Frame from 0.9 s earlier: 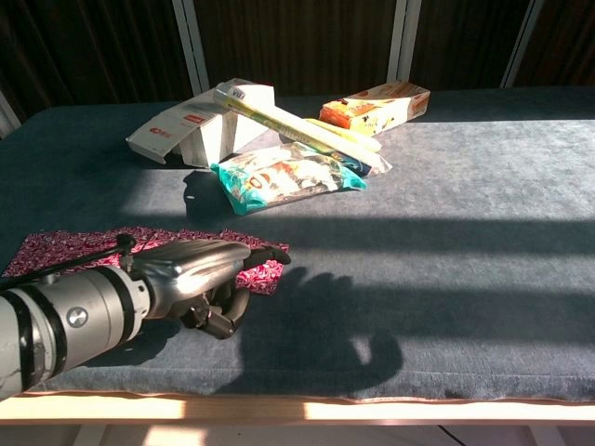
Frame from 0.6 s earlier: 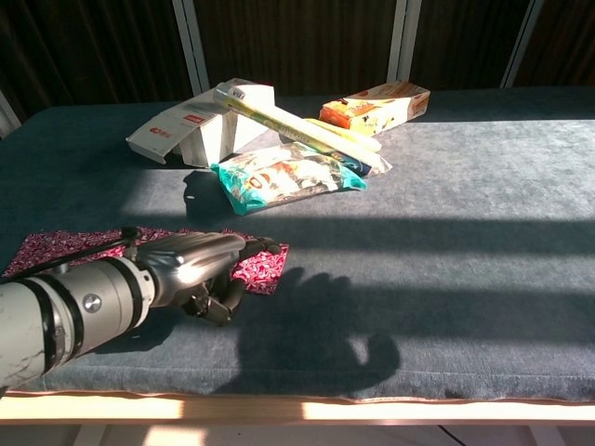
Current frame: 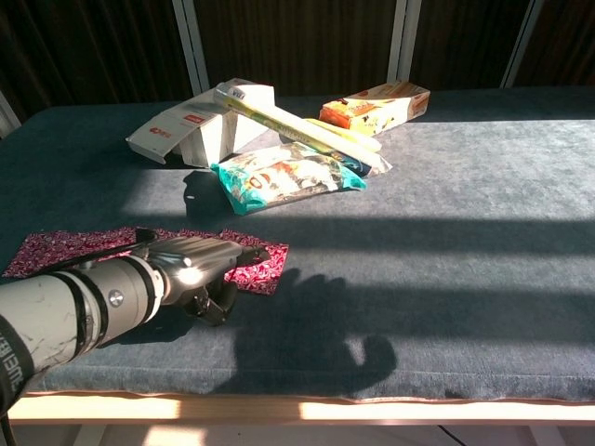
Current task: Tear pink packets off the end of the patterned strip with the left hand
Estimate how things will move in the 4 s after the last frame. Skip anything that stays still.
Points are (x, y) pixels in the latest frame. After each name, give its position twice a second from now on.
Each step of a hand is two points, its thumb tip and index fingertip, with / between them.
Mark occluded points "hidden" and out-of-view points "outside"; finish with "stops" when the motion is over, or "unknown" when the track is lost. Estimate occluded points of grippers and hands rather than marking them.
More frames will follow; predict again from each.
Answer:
pink patterned packet: (259, 267) (258, 273) (253, 315) (236, 335) (231, 342) (231, 342) (232, 345) (225, 344) (225, 344)
pink patterned packet: (246, 263) (246, 263) (246, 263) (246, 263) (246, 263) (255, 268) (293, 295) (296, 299) (296, 299)
left robot hand: (231, 285)/(268, 256) (225, 296)/(265, 270) (210, 335)/(261, 307) (205, 301)/(258, 271) (195, 285)/(238, 258) (205, 309)/(251, 273) (237, 336)/(290, 299) (245, 328)/(298, 295) (149, 220)/(206, 185)

